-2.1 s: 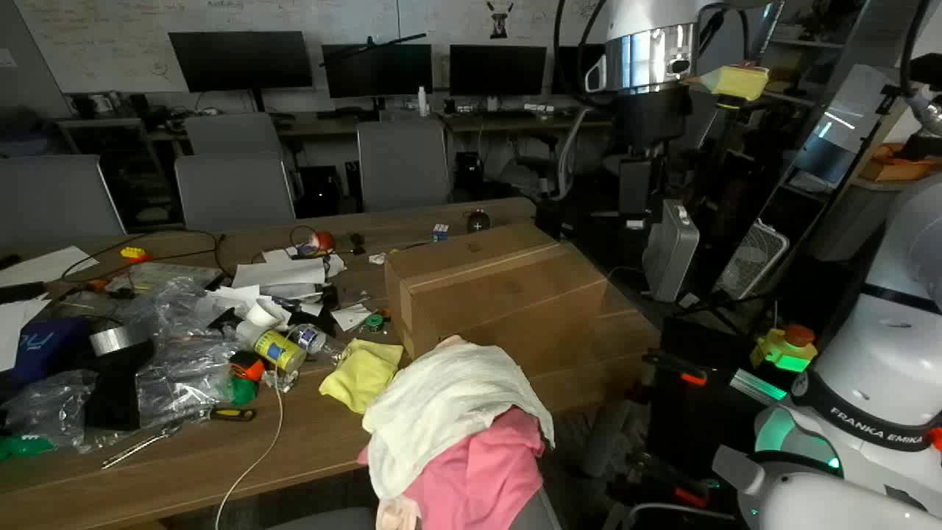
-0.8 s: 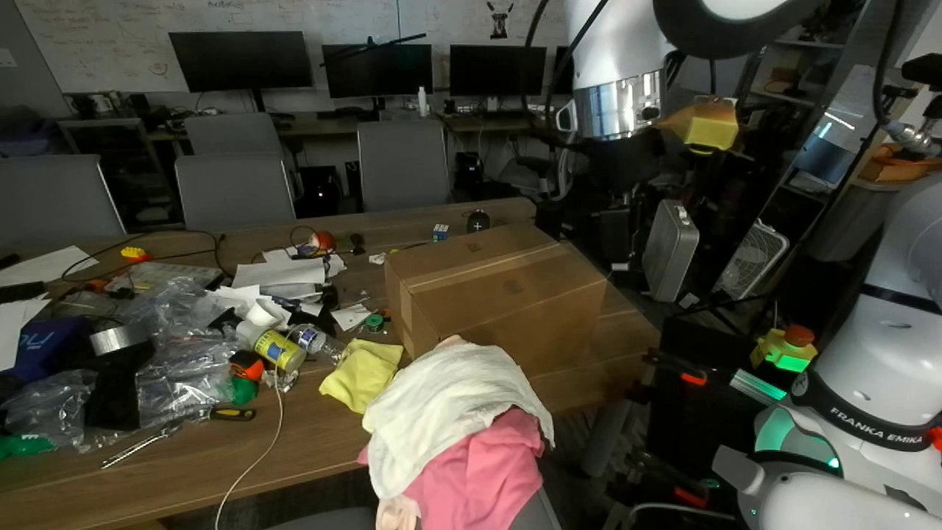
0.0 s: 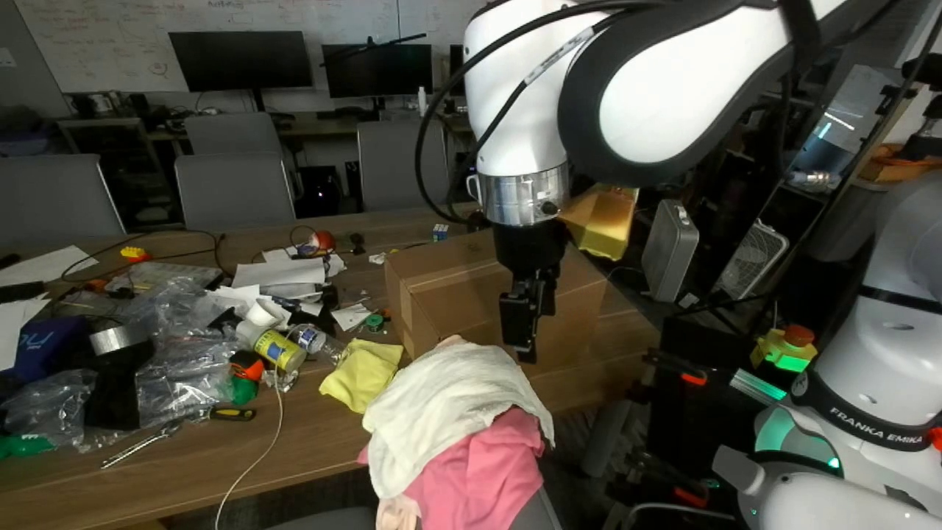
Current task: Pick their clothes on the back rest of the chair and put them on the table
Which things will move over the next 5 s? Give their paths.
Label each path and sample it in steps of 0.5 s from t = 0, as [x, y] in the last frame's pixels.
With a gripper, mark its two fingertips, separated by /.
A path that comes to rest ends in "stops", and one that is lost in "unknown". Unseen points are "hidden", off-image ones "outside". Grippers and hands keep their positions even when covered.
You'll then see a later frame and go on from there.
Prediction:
white towel: [447, 405] [447, 405] [447, 405] [447, 406] [449, 406] [449, 405] [455, 396] [464, 379] [479, 345] [492, 308] [503, 268]
pink cloth: [468, 464] [468, 464] [468, 464] [468, 464] [468, 464] [469, 462] [470, 452] [472, 431] [474, 390] [480, 349] [489, 308]
orange cloth: hidden hidden hidden hidden hidden [493, 412] [501, 400] [507, 378] [508, 338] [513, 296] [522, 252]
gripper: [546, 313]/[530, 357] [506, 341]/[487, 389] [481, 369]/[463, 424] [471, 374]/[453, 429] [469, 376]/[453, 420] [466, 385]/[461, 398] [474, 380]/[472, 386] [486, 341]/[484, 346] [489, 297]/[487, 302] [492, 251]/[488, 256] [506, 205]/[502, 210]

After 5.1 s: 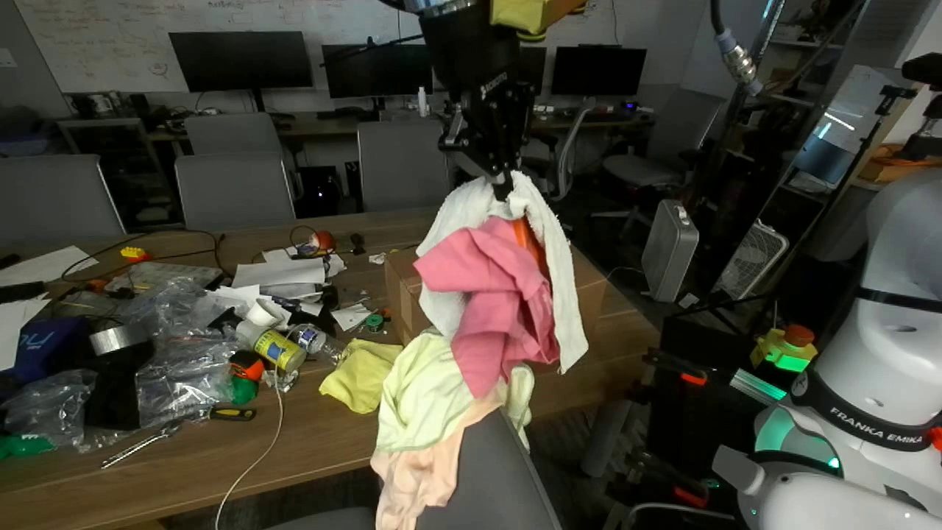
white towel: [506, 258] [520, 204] [533, 152] [529, 160] [525, 169] [524, 213] [527, 280] stops
pink cloth: [492, 297] [493, 234] [487, 166] [485, 169] [483, 171] [483, 213] [487, 286] stops
orange cloth: [524, 240] [524, 179] [520, 116] [511, 127] [503, 138] [503, 194] [512, 281] stops
gripper: [510, 193]/[506, 197] [522, 120]/[517, 123] [528, 80]/[522, 81] [521, 81]/[516, 80] [520, 98]/[516, 98] [527, 138]/[518, 138] [556, 168]/[520, 175] [555, 198]/[509, 217] [546, 260]/[506, 294] [509, 322]/[475, 364] [497, 355]/[466, 401]

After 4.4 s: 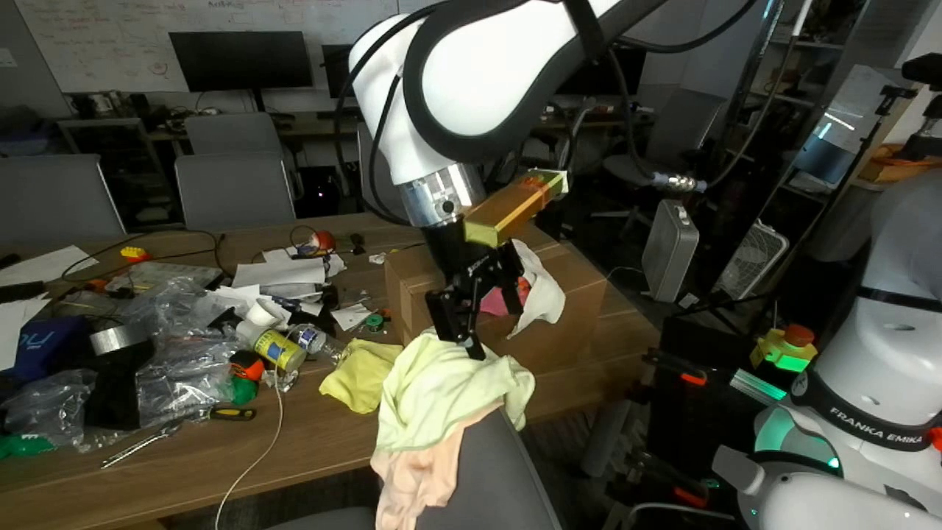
light green towel: [447, 386] [447, 386] [447, 386] [446, 388] [446, 389] [452, 384] [460, 353] [463, 293] [469, 237] [479, 199] [498, 163]
peach cloth: [418, 459] [418, 459] [418, 459] [418, 459] [419, 459] [421, 446] [426, 409] [436, 356] [445, 305] [456, 272] [473, 240]
gripper: [516, 311]/[482, 353] [497, 351]/[465, 396] [499, 363]/[470, 408] [500, 369]/[473, 409] [491, 386]/[481, 401] [477, 370]/[475, 373] [476, 287]/[473, 289] [483, 212]/[480, 214] [490, 152]/[486, 153] [498, 95]/[494, 96] [511, 57]/[507, 58]

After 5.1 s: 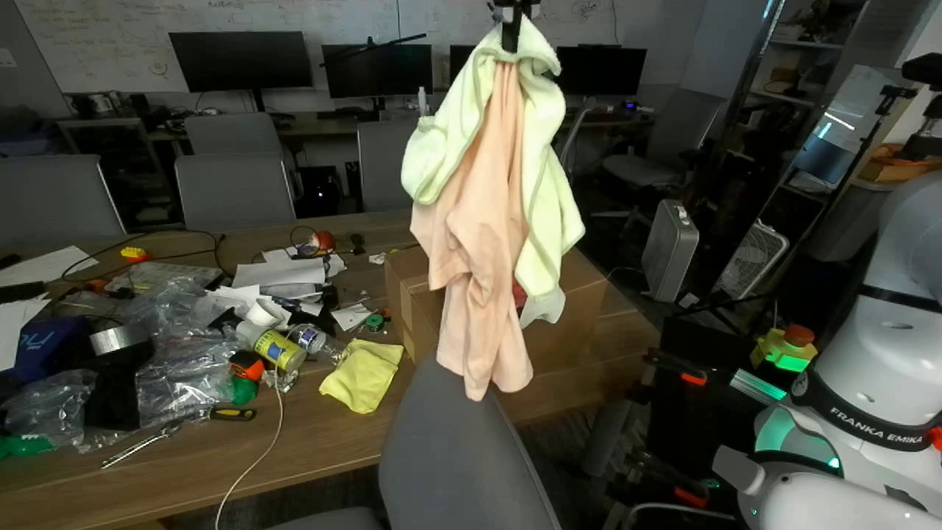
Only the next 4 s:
light green towel: [503, 153] [532, 132] [561, 112] [539, 146] [518, 170] [507, 219] [503, 252] stops
peach cloth: [478, 231] [503, 199] [528, 166] [511, 199] [499, 222] [489, 249] [484, 265] stops
gripper: [517, 46]/[512, 47] [545, 16]/[541, 16] [572, 25]/[568, 25] [550, 71]/[547, 71] [515, 113]/[512, 112] [514, 137]/[504, 136] [531, 179]/[494, 179] [599, 233]/[558, 248] [655, 242]/[630, 276]

